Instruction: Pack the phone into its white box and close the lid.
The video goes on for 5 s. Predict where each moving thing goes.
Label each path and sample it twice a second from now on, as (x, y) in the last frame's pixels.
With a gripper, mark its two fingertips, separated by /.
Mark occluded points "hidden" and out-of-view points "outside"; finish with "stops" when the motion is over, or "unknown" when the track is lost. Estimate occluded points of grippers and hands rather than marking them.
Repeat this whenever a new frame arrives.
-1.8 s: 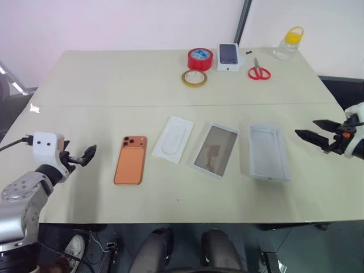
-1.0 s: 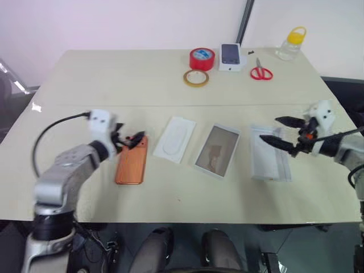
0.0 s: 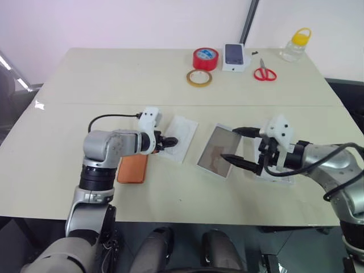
white moulded insert tray: (177, 139) (173, 129) (169, 119) (167, 112) (177, 125) (187, 139) (191, 145) (189, 145) (187, 145) (186, 150) (185, 153)
white box base with brown interior: (217, 151) (207, 150) (198, 149) (190, 148) (190, 148) (190, 148) (190, 148) (189, 148) (187, 148) (186, 152) (185, 154)
left gripper: (178, 140)/(173, 143) (170, 131)/(167, 136) (163, 121)/(160, 129) (158, 114)/(156, 125) (173, 125)/(169, 133) (187, 135)/(183, 141) (188, 134)/(180, 139) (163, 144)/(147, 137) (157, 160)/(142, 144) (154, 162)/(139, 145) (137, 148)/(119, 141)
right gripper: (221, 155)/(232, 130) (207, 162)/(216, 144) (194, 168)/(200, 157) (184, 177)/(184, 169) (196, 170)/(199, 155) (208, 162)/(215, 141) (215, 147)/(222, 130) (196, 136)/(198, 131) (187, 143)/(189, 140) (184, 158)/(186, 155) (172, 149)/(174, 147)

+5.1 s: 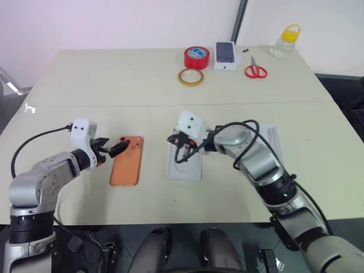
orange phone: (127, 161) (127, 161) (136, 161) (138, 156) (139, 154) (139, 156) (140, 150) (163, 143) (185, 147) (188, 152) (187, 152)
left gripper: (130, 142)/(110, 139) (132, 158)/(123, 161) (142, 164)/(134, 167) (147, 156)/(140, 161) (148, 153)/(141, 159) (142, 155)/(137, 160) (138, 150)/(134, 154) (161, 143)/(157, 147) (183, 144)/(179, 148) (186, 145)/(181, 149) (165, 144)/(161, 147)
right gripper: (167, 140)/(169, 138) (151, 159)/(153, 156) (146, 164)/(148, 162) (147, 162)/(149, 159) (148, 160)/(149, 158) (152, 158)/(154, 155) (163, 149)/(165, 146) (192, 139)/(194, 137) (210, 135)/(211, 133) (212, 134)/(214, 132) (213, 142)/(214, 140)

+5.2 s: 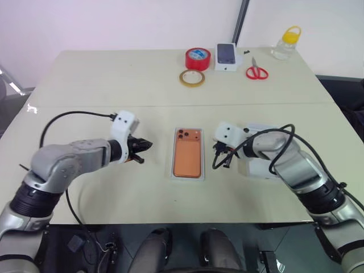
orange phone: (187, 152) (192, 154) (217, 160) (235, 168) (232, 166) (231, 165) stops
white box base with brown interior: (187, 154) (192, 155) (217, 161) (235, 169) (233, 167) (231, 167) stops
white box lid with orange phone picture: (265, 151) (265, 151) (273, 156) (275, 158) (275, 157) (276, 156) (271, 153) (232, 149) (187, 148) (203, 154) (221, 157)
left gripper: (152, 143)/(149, 146) (177, 150)/(175, 152) (200, 159)/(198, 160) (217, 168)/(215, 169) (206, 163)/(204, 164) (190, 161)/(188, 162) (186, 164)/(184, 166) (175, 154)/(173, 156) (166, 138)/(163, 140) (195, 144)/(193, 146) (209, 149)/(207, 151)
right gripper: (213, 148)/(214, 146) (206, 158)/(207, 155) (229, 163)/(230, 160) (249, 169)/(250, 166) (257, 164)/(259, 160) (258, 158)/(263, 157) (254, 157)/(258, 160) (221, 153)/(225, 157) (179, 147)/(185, 152) (199, 140)/(203, 146) (240, 139)/(245, 142)

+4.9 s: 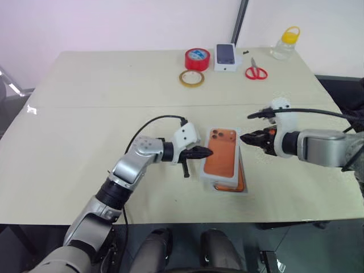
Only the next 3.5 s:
white box lid with orange phone picture: (221, 157) (222, 156) (226, 157) (231, 162) (233, 165) (233, 166) (235, 168) (231, 167)
left gripper: (213, 152)/(211, 154) (200, 141)/(198, 143) (207, 154)/(205, 155) (211, 162)/(209, 164) (213, 162)/(211, 163) (211, 150)/(209, 151) (224, 150)/(221, 152) (193, 108)/(191, 110)
right gripper: (240, 137)/(245, 142) (241, 148)/(244, 145) (243, 152)/(245, 149) (247, 156)/(249, 153) (250, 161)/(251, 159) (252, 158)/(254, 155) (242, 186)/(244, 184) (257, 136)/(259, 134)

